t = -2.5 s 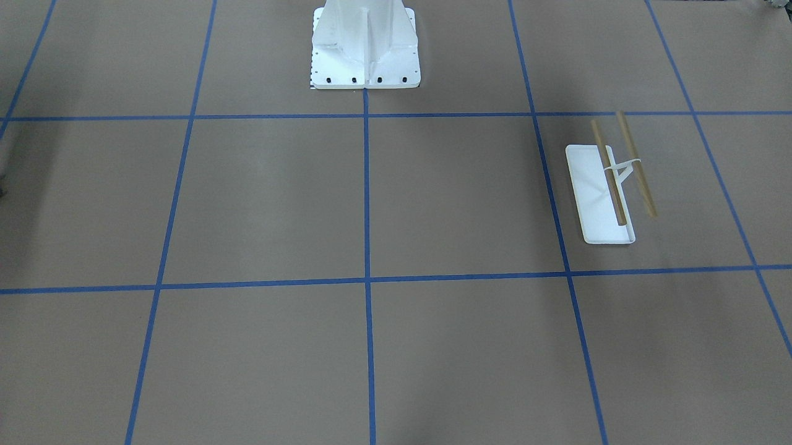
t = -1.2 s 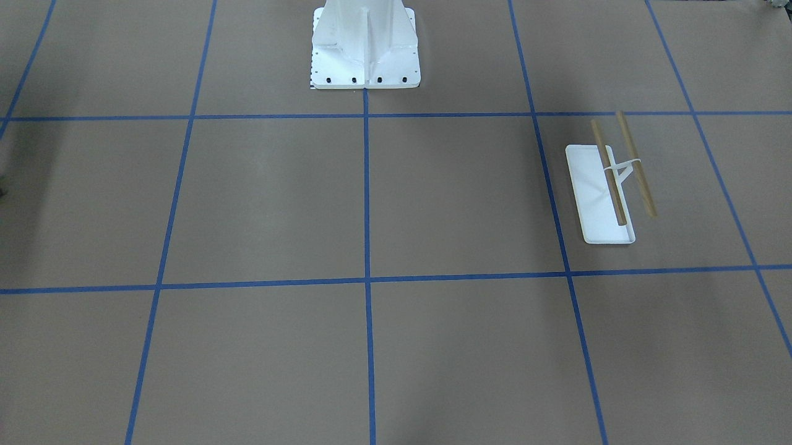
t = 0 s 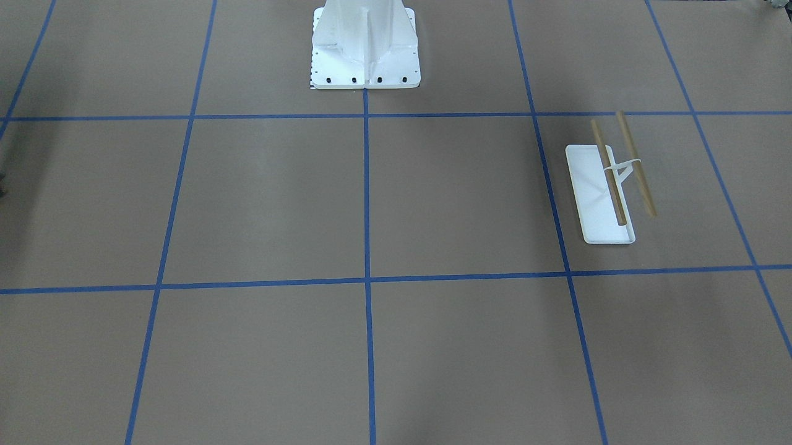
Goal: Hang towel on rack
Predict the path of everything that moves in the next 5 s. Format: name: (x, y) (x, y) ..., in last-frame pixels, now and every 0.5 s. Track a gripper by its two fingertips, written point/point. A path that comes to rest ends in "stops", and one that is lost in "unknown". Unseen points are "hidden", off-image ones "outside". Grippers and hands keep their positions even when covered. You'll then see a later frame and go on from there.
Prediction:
robot's left gripper: outside outside outside outside outside outside outside outside outside (733, 240)/(688, 244) (569, 225)/(533, 240)

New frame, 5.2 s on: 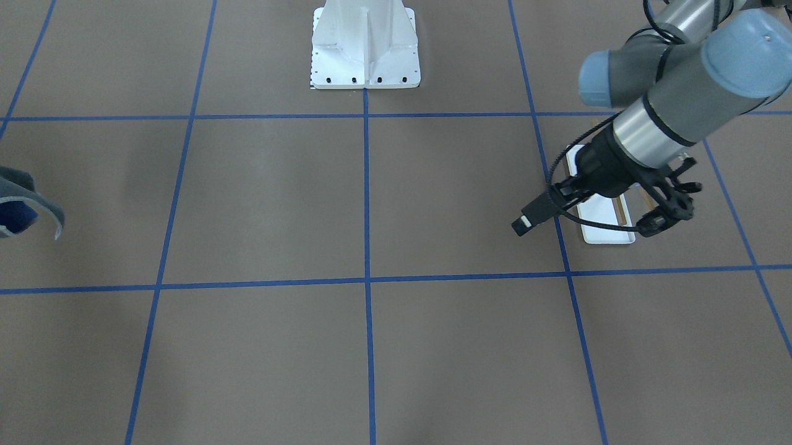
grey and blue towel: (17, 204) (109, 206) (201, 208) (258, 204) (284, 194) (293, 193) (293, 200) (297, 196) (300, 184) (304, 176) (306, 181)
robot's left gripper: (524, 214)/(491, 233) (478, 204)/(450, 229) (453, 206)/(430, 236) (435, 213)/(412, 238) (409, 210)/(387, 236) (391, 205)/(367, 235) (384, 195)/(359, 229) (368, 189)/(337, 221) (361, 193)/(325, 222) (342, 188)/(303, 216) (333, 180)/(293, 206)
robot's right gripper: outside (55, 172)/(54, 171) (198, 180)/(198, 179) (232, 177)/(232, 177) (258, 165)/(257, 166) (278, 159)/(277, 160) (280, 169)/(279, 170) (294, 169)/(293, 170) (297, 148)/(296, 148) (300, 150)/(298, 151) (294, 157)/(293, 157)

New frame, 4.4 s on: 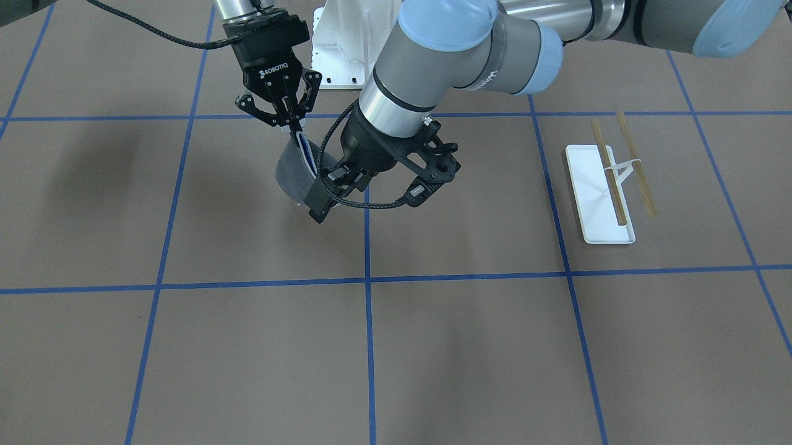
grey and blue towel: (303, 174) (306, 180) (309, 186) (310, 189) (309, 187) (308, 188) (307, 190) (307, 195) (308, 200) (339, 219) (388, 222)
robot's left gripper: (345, 191)/(306, 220) (336, 182)/(296, 209) (320, 173)/(284, 196) (302, 185)/(300, 186) (309, 185)/(300, 190) (324, 173)/(286, 194) (318, 179)/(293, 193) (309, 186)/(303, 189) (308, 189)/(307, 189) (322, 203)/(321, 203) (393, 197)/(392, 198)
robot's right gripper: (301, 148)/(299, 149) (294, 156)/(293, 156) (304, 162)/(303, 162) (305, 161)/(303, 162) (303, 158)/(302, 159) (301, 158)/(300, 159) (300, 158)/(299, 158) (297, 157)/(296, 157) (300, 148)/(286, 153) (281, 114)/(232, 133) (198, 120)/(134, 135)

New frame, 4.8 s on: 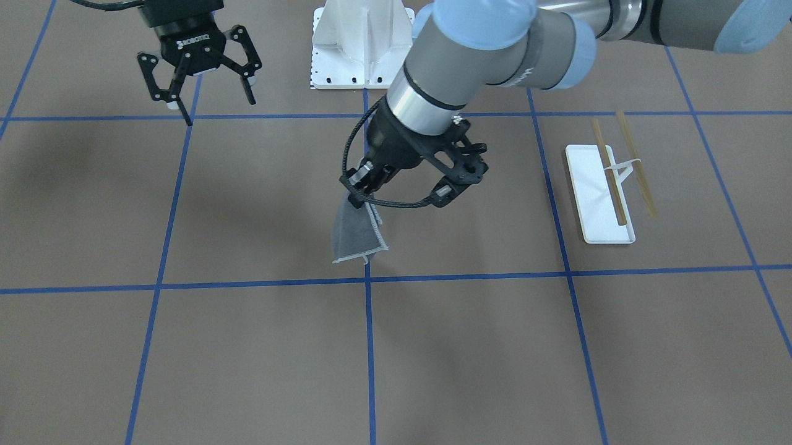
grey and blue towel: (358, 231) (434, 207) (509, 185) (577, 180) (618, 176) (626, 174) (621, 175) (614, 178) stops
robot's left gripper: (355, 207)/(354, 207) (441, 179)/(440, 180) (513, 167)/(512, 168) (589, 162)/(588, 162) (644, 160)/(643, 160) (668, 154)/(667, 154) (689, 157)/(688, 157) (693, 168)/(682, 170) (722, 172)/(683, 180) outside/(745, 184) outside/(776, 184)
robot's right gripper: (241, 110)/(182, 128) (131, 146)/(59, 157) (5, 210)/outside outside outside outside outside outside outside outside outside

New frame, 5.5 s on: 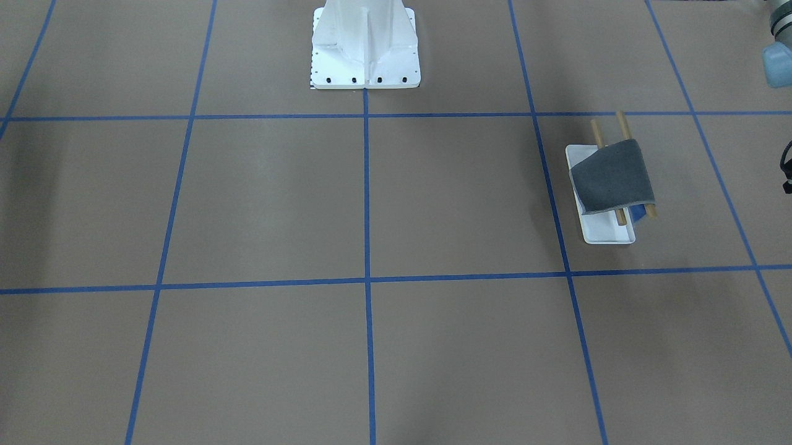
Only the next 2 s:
robot's left gripper: outside/(778, 189) outside/(787, 177) outside stops

